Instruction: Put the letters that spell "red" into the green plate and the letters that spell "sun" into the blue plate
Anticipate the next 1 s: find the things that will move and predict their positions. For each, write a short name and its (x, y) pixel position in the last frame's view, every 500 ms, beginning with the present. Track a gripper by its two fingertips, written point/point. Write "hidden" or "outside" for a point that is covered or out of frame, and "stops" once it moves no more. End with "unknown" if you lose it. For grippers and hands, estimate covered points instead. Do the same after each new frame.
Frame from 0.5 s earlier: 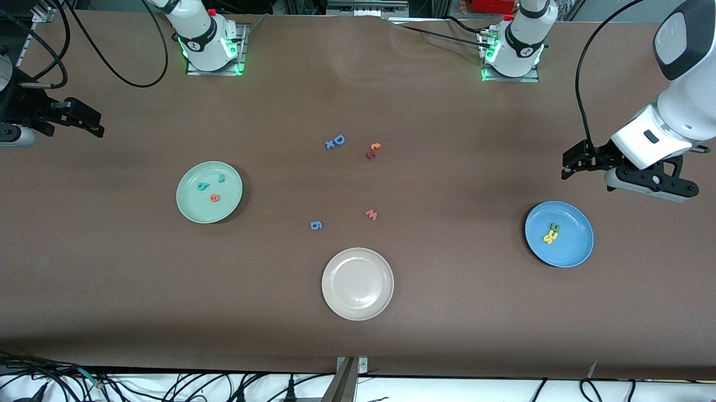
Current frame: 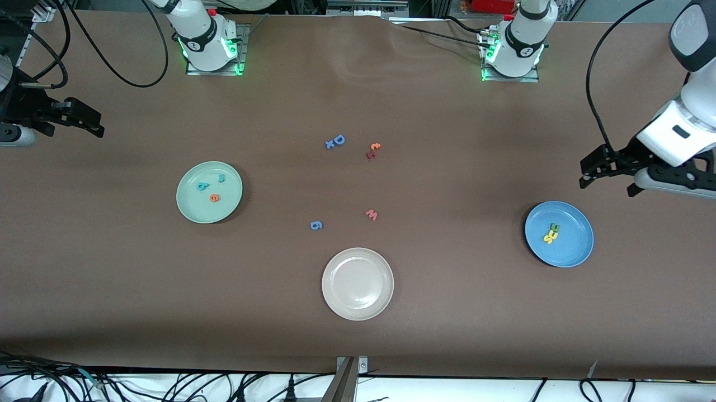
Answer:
robot's left gripper: (582, 184)/(626, 192) (609, 173)/(654, 178) (597, 156)/(640, 161)

